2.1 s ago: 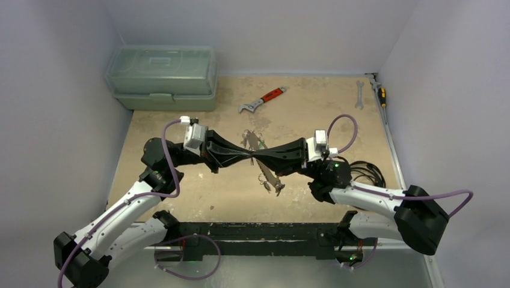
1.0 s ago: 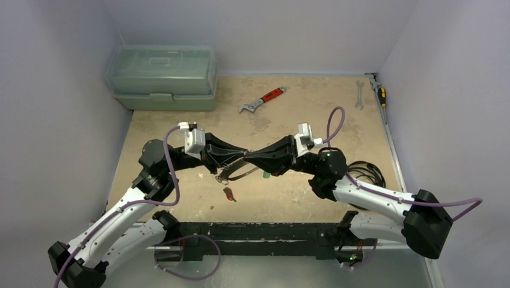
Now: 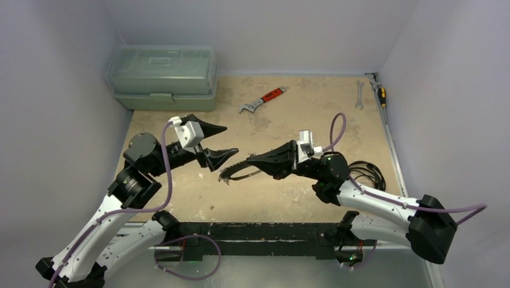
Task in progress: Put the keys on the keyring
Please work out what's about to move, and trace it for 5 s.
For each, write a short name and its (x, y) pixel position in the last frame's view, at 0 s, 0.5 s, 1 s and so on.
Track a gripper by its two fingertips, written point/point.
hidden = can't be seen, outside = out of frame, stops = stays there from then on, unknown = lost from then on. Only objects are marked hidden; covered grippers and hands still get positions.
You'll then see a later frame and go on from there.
large metal keyring: (246, 167) (254, 169) (259, 170) (258, 164) (258, 163) (257, 170) (265, 200) (265, 200) (266, 199) (264, 193) (256, 183)
key with red tag: (226, 181) (232, 184) (237, 183) (240, 170) (240, 170) (235, 179) (237, 197) (237, 197) (237, 196) stops
key with blue tag: hidden hidden hidden hidden hidden hidden (283, 197) (283, 199) (282, 200) hidden (281, 172)
key with black tag: hidden hidden hidden hidden hidden hidden (257, 214) (257, 214) (256, 211) (254, 201) (252, 197)
robot's left gripper: (228, 128)/(238, 148) (226, 142)/(232, 163) (248, 136)/(251, 145) (250, 139)/(255, 144) (256, 149)/(261, 152) (255, 150)/(258, 152) (238, 147)/(250, 151) (240, 165)/(253, 173) (254, 185)/(262, 197) (259, 177)/(261, 178) (241, 174)/(244, 175)
robot's right gripper: (247, 159)/(247, 159) (255, 161)/(255, 161) (260, 161)/(260, 161) (256, 159)/(256, 159) (257, 157)/(257, 157) (256, 156)/(256, 156) (258, 152)/(258, 152) (268, 177)/(279, 175) (276, 194)/(287, 193) (283, 188)/(298, 189) (286, 180)/(298, 182)

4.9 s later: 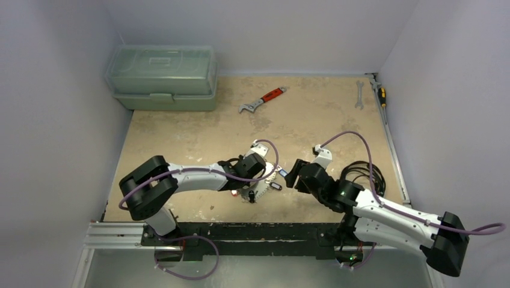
large metal keyring: (257, 183) (256, 183) (255, 184) (255, 184) (255, 184) (255, 184) (254, 187) (265, 179) (265, 170) (270, 156) (269, 150)
key with red tag: (234, 193) (233, 193) (233, 194) (233, 194) (233, 194) (233, 194) (237, 201) (264, 206) (255, 176) (265, 153) hidden
key with blue tag: (282, 173) (280, 171) (278, 170) (278, 170) (278, 170) (278, 170) (273, 169) hidden (273, 188) (263, 183) hidden
key with black tag: (252, 197) (252, 198) (253, 200) (253, 200) (253, 200) (253, 200) (257, 203) (274, 200) (269, 169) (271, 155) (268, 148)
robot's left gripper: (243, 172)/(245, 174) (241, 177)/(244, 178) (233, 176)/(242, 178) (224, 174)/(242, 179) (226, 174)/(243, 179) (228, 174)/(244, 179) (229, 173)/(245, 178) (233, 159)/(250, 165) (237, 138)/(250, 151) (247, 143)/(258, 158) (249, 138)/(262, 156)
robot's right gripper: (286, 177)/(300, 180) (272, 186)/(281, 188) (268, 189)/(274, 193) (269, 186)/(274, 189) (269, 183)/(272, 185) (268, 182)/(270, 183) (270, 182)/(270, 182) (272, 167)/(272, 167) (265, 152)/(265, 152) (270, 144)/(270, 144) (270, 140)/(270, 140)

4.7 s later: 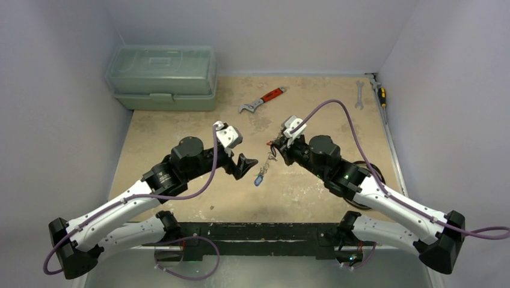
large metal keyring: (273, 150) (266, 150) (272, 153) (271, 158) (269, 163) (268, 166) (268, 168) (267, 169) (268, 173) (267, 179) (264, 182)
key with red tag: (271, 144) hidden hidden hidden hidden (271, 161) (268, 160) (266, 159) (266, 161) (265, 166) (261, 166)
key with green tag: hidden hidden (257, 158) (256, 171) (255, 184) (257, 197) (259, 198) (259, 200) (264, 204) (269, 208) (269, 210)
key with blue tag: (258, 180) hidden hidden hidden hidden (260, 197) (263, 200) (265, 203) (269, 206) (273, 210) (275, 211)
key with black tag: (273, 151) (264, 146) hidden hidden hidden (278, 150) (273, 150) (268, 150) (270, 153) (266, 157) (257, 160)
robot's left gripper: (243, 141)/(257, 160) (253, 135)/(266, 153) (265, 139)/(266, 140) (257, 139)/(258, 141) (239, 124)/(254, 149) (255, 137)/(262, 159) (262, 152)/(263, 165) (268, 159)/(268, 166) (268, 163)/(268, 167) (265, 170)/(265, 172) (263, 174)/(263, 176)
robot's right gripper: (273, 141)/(273, 141) (271, 140)/(271, 140) (270, 140)/(270, 140) (272, 141)/(272, 141) (271, 143)/(271, 143) (269, 156)/(269, 156) (269, 161)/(269, 161) (267, 160)/(267, 160) (265, 163)/(265, 163) (262, 169)/(262, 169) (259, 176)/(259, 160)

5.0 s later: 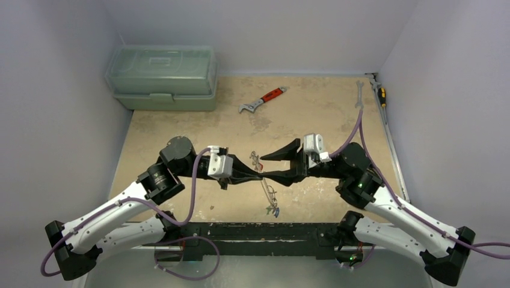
large metal keyring: (264, 182) (264, 179) (262, 177) (261, 176) (260, 175) (261, 175) (261, 175) (264, 169) (265, 169) (265, 172) (268, 172)
key with green tag: (269, 210) (261, 210) (257, 205) (257, 205) (258, 205) (259, 206) (260, 207) (256, 194) (254, 190) (252, 191) (258, 189)
key with blue tag: (276, 212) (267, 209) (262, 205) (263, 206) (263, 206) (265, 207) (266, 205) (260, 198) hidden hidden hidden
key with black tag: (257, 160) (265, 155) (265, 150) (263, 151) (261, 151) (261, 152) (262, 153) (269, 149) hidden hidden hidden
robot's left gripper: (263, 174)/(263, 175) (263, 166)/(263, 167) (261, 163)/(261, 164) (258, 164)/(258, 166) (259, 165)/(259, 166) (259, 164)/(260, 166) (258, 158)/(259, 170) (250, 149)/(252, 162) (258, 148)/(259, 160) (267, 153)/(267, 162) (271, 157)/(271, 163)
robot's right gripper: (259, 175)/(259, 160) (264, 192)/(260, 167) (270, 184)/(270, 158) (268, 167)/(270, 155) (262, 166)/(263, 159) (261, 165)/(261, 163) (260, 162)/(260, 162) (265, 151)/(265, 151) (268, 157)/(268, 157) (268, 159)/(268, 159) (272, 160)/(272, 160)

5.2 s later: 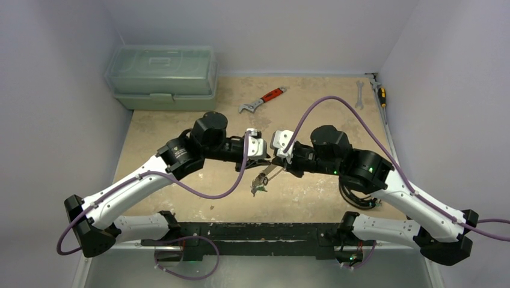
key with red tag: hidden (284, 171) hidden (262, 154) (263, 157) (264, 154) (264, 152) (265, 152) (267, 154) (266, 160) (263, 163)
key with green tag: (261, 189) hidden (269, 193) (265, 197) (259, 205) (258, 203) (258, 199) (258, 198) (258, 198) (259, 204) (260, 209)
key with blue tag: hidden (254, 200) hidden (265, 202) (266, 205) (264, 203) (262, 202) (262, 202) (261, 202) (262, 207) (264, 211)
robot's left gripper: (271, 158)/(271, 163) (271, 161)/(270, 162) (267, 161)/(267, 163) (266, 159)/(266, 160) (265, 160)/(265, 162) (264, 160)/(265, 161) (264, 159)/(264, 161) (264, 159)/(264, 161) (264, 159)/(264, 161) (264, 164)/(264, 166) (264, 168)/(264, 169)
robot's right gripper: (272, 160)/(272, 160) (272, 160)/(272, 160) (286, 163)/(291, 150) (273, 163)/(276, 156) (266, 167)/(267, 162) (264, 166)/(265, 161) (264, 165)/(265, 158) (264, 163)/(266, 153) (264, 162)/(264, 158) (263, 166)/(264, 163) (263, 168)/(263, 167)

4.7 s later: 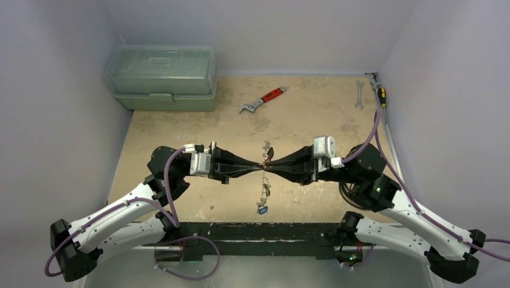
large metal keyring: (265, 173) (264, 175) (265, 175) (265, 177) (260, 173) (262, 172) (258, 168) (257, 168) stops
key with red tag: (266, 163) (262, 163) (262, 163) (261, 165) (259, 162) (257, 161) (262, 158) (266, 161) (262, 156) (258, 158) (255, 159)
key with green tag: (260, 208) (262, 209) (264, 210) (263, 213) (259, 205) (269, 200) (261, 198) (259, 200) (254, 199) (246, 201) (240, 203)
key with blue tag: (263, 210) (265, 211) (264, 211) (258, 212) (260, 207) (273, 201) (253, 204) (252, 204) (253, 204) (250, 204) (248, 205)
robot's left gripper: (264, 166)/(264, 167) (264, 169)/(264, 170) (264, 161)/(263, 176) (262, 165)/(262, 168) (262, 163)/(262, 165) (260, 161)/(260, 163) (258, 159)/(258, 160) (256, 155)/(256, 157) (257, 157)/(257, 159) stops

